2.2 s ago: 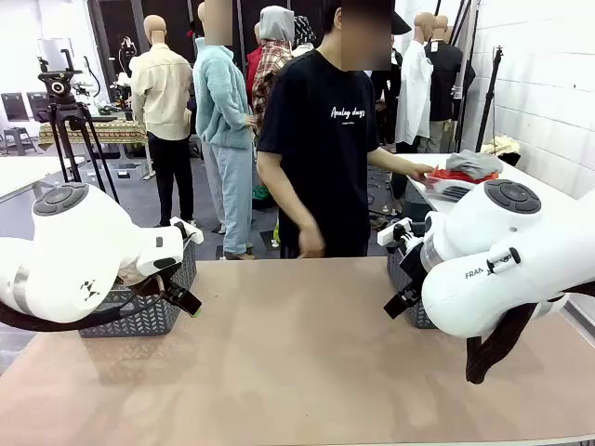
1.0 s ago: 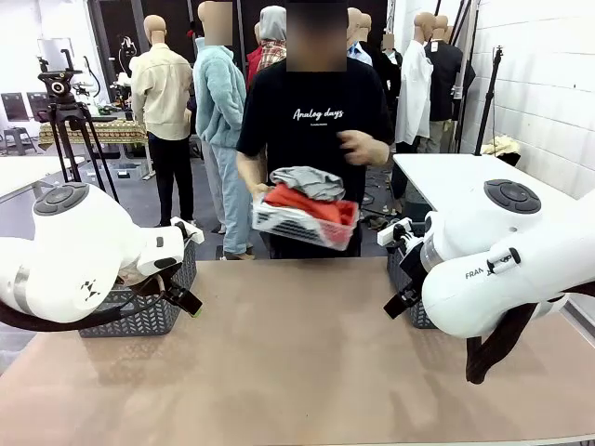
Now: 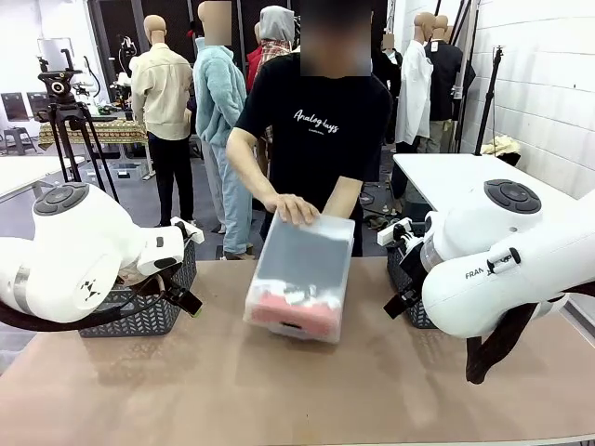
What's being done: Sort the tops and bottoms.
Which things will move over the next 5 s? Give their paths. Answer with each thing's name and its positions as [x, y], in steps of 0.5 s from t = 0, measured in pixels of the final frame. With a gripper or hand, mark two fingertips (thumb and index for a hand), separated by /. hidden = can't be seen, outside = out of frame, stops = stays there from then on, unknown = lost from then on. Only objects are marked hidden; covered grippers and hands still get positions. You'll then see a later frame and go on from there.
clear plastic bin: [300, 276] [283, 264] [276, 236] [309, 151] [355, 131] [411, 155] [467, 179] stops
red-orange garment: [295, 308] [289, 320] [284, 330] stops
hand on the left: [318, 215]/[311, 223] [294, 197]/[283, 209] [274, 174]/[263, 189] [266, 131]/[271, 150] [263, 147]/[270, 165] [262, 203]/[263, 217] [261, 259]/[256, 269] [263, 255]/[258, 265] [266, 251]/[261, 261] [269, 247]/[265, 258] [275, 246]/[271, 257]
hand on the right: [318, 247]/[311, 266] [323, 239]/[317, 255] [333, 222]/[327, 237] [363, 168]/[360, 192] [389, 157]/[390, 173] [412, 175]/[416, 172] [435, 192]/[443, 171] [413, 215]/[419, 204] [390, 237]/[395, 237] [370, 248]/[373, 257] [365, 246]/[367, 256]
robot's left gripper: [194, 313]/[165, 295] [190, 263]/[159, 247] [147, 223]/[116, 207] [139, 224]/[111, 209] [144, 227]/[117, 211] stops
robot's right gripper: [418, 296]/[388, 317] [431, 235]/[395, 251] [475, 199]/[433, 208] [498, 210]/[461, 217] stops

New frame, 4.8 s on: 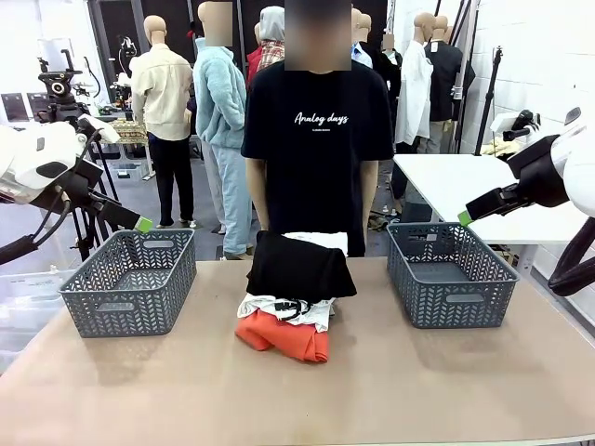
hand on the right: [361, 245]/[363, 256] [371, 248]/[373, 258] [380, 250]/[383, 259] [381, 249]/[383, 258] [371, 245]/[374, 254] [369, 250]/[374, 258] [367, 250]/[371, 258] [366, 250]/[369, 258] outside outside outside
robot's left gripper: [144, 226]/[116, 211] [144, 226]/[116, 211] [144, 226]/[116, 211] [144, 226]/[116, 211] [144, 226]/[116, 211] [144, 226]/[116, 211] [164, 227]/[136, 209] [242, 237]/[213, 218] [245, 235]/[216, 216] [299, 216]/[269, 200] [304, 226]/[274, 210]

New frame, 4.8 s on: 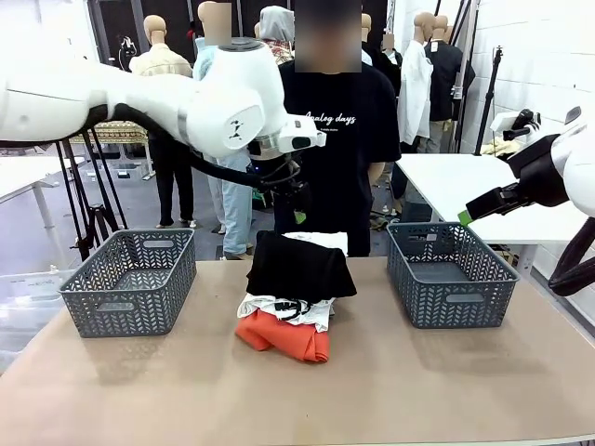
black garment: [300, 266] [300, 266] [300, 266] [300, 266] [300, 266] [300, 266] [301, 267] [301, 269] [301, 269] [299, 255] [297, 226]
robot's left gripper: [299, 219]/[270, 203] [309, 241]/[279, 226] [308, 252]/[278, 237] [308, 254]/[278, 240] [307, 256]/[276, 242] [306, 259]/[276, 246] [306, 260]/[280, 249] [296, 261]/[284, 256] [292, 258]/[288, 257] [293, 257]/[289, 255] [294, 188]/[290, 186]

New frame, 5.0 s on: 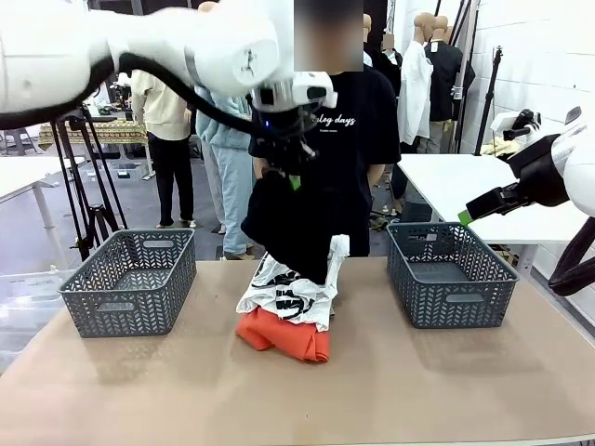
black garment: [297, 226] [299, 222] [299, 220] [299, 220] [299, 220] [299, 220] [299, 220] [299, 220] [299, 220] [299, 220] [363, 199]
hand on the left: outside outside outside outside [253, 247]/[249, 256] [251, 248]/[248, 257] [254, 247]/[250, 256] [256, 246]/[252, 255] [263, 244]/[259, 254] stops
hand on the right: outside outside outside outside [395, 225]/[404, 233] [439, 178]/[451, 187] [438, 185]/[449, 199] [436, 193]/[447, 210] stops
robot's left gripper: [294, 188]/[290, 186] [297, 175]/[293, 173] [297, 177]/[292, 175] [297, 177]/[292, 175] [297, 177]/[292, 175] [297, 177]/[292, 175] [297, 177]/[292, 175] [297, 177]/[292, 175] [297, 177]/[292, 175] [296, 177]/[292, 175] [341, 157]/[337, 155]
robot's right gripper: [498, 212]/[462, 220] [498, 212]/[462, 220] [498, 212]/[462, 220] [498, 212]/[462, 220] [498, 212]/[462, 220] [498, 212]/[462, 220] [498, 212]/[462, 220] [498, 212]/[462, 220] [508, 211]/[470, 220] [568, 192]/[521, 201] [580, 201]/[534, 205]

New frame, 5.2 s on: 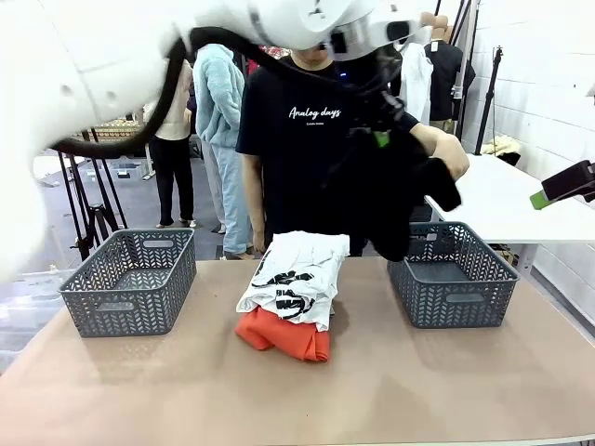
black garment: [389, 190] [420, 225] [422, 217] [459, 196] [442, 205] [441, 224] [441, 243] [441, 259] stops
hand on the right: [437, 189]/[444, 207] [442, 185]/[449, 203] [441, 184]/[448, 201] [407, 177]/[415, 191] [374, 230]/[382, 238] outside outside outside outside outside outside
robot's left gripper: [378, 143]/[374, 141] [425, 159]/[421, 157] [430, 153]/[425, 151] [455, 133]/[450, 131] [450, 159]/[445, 158] [445, 181]/[441, 179] [447, 198]/[442, 197] [435, 243]/[431, 242] [447, 241]/[433, 236] [459, 233]/[429, 224] [462, 228]/[429, 218]

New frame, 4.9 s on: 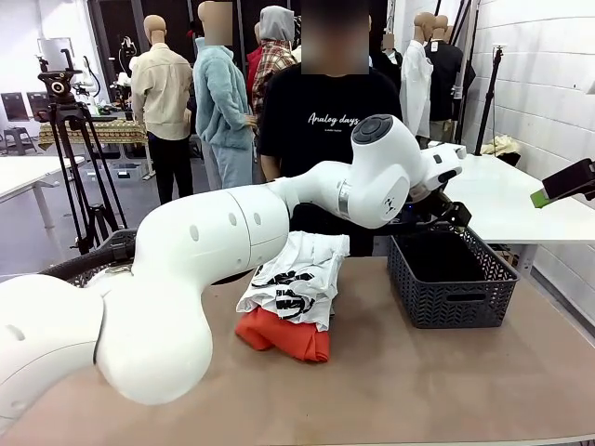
robot's left gripper: [463, 227]/[429, 217] [462, 229]/[429, 219] [462, 229]/[429, 219] [462, 229]/[429, 219] [462, 228]/[429, 218] [445, 180]/[412, 167] [412, 152]/[377, 141] [421, 162]/[386, 149] [354, 138]/[319, 127] [323, 94]/[287, 90] [326, 110]/[290, 104]

